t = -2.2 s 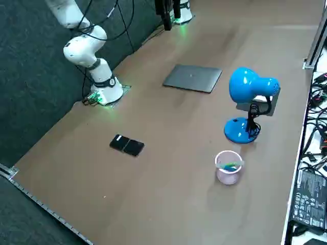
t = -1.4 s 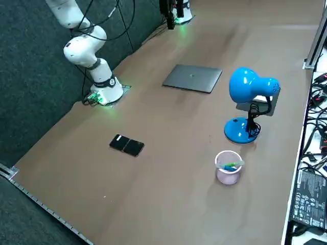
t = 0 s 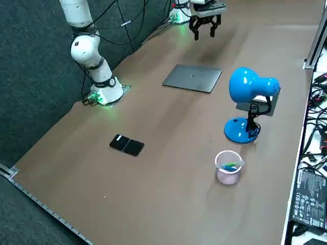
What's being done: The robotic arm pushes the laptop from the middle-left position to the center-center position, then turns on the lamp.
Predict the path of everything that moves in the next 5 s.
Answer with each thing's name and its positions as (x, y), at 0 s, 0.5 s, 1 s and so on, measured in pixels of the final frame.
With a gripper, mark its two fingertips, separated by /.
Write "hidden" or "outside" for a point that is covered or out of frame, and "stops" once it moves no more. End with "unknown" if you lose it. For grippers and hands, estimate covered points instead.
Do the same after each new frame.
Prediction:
closed gray laptop: (193, 78) (193, 78) (193, 78) (193, 78) (193, 78) (191, 81) (189, 84) (187, 85) (186, 87) (185, 89) (182, 94)
black robot gripper: (197, 40)/(213, 37) (197, 48)/(212, 47) (196, 54)/(209, 55) (195, 60)/(207, 63) (193, 64)/(205, 66) (191, 67)/(203, 69) (188, 69)/(200, 72) (187, 71)/(198, 73) (185, 72)/(197, 74) (183, 74)/(195, 76) (179, 78)/(191, 80)

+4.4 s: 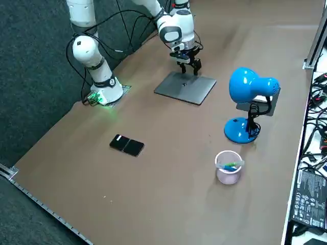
closed gray laptop: (185, 88) (182, 93) (179, 98) (177, 101) stops
black robot gripper: (184, 73)/(196, 76) (180, 77)/(192, 80) (176, 81)/(188, 84) (172, 83)/(185, 86) (177, 79)/(191, 82) (189, 71)/(204, 71) (207, 73)/(220, 71) (219, 84)/(229, 80) (226, 97)/(236, 91) (231, 108)/(241, 100) (233, 112)/(242, 104)

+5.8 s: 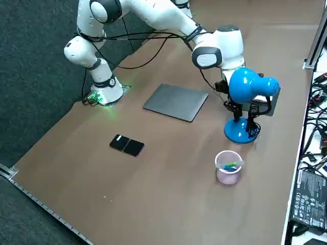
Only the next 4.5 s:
black robot gripper: (237, 119)/(245, 110) (237, 121)/(245, 111) (237, 116)/(245, 106) (236, 110)/(245, 99) (235, 104)/(245, 93) (224, 86)/(234, 75) (210, 65)/(220, 54) (197, 45)/(207, 34) (185, 40)/(196, 27) (176, 35)/(188, 21)

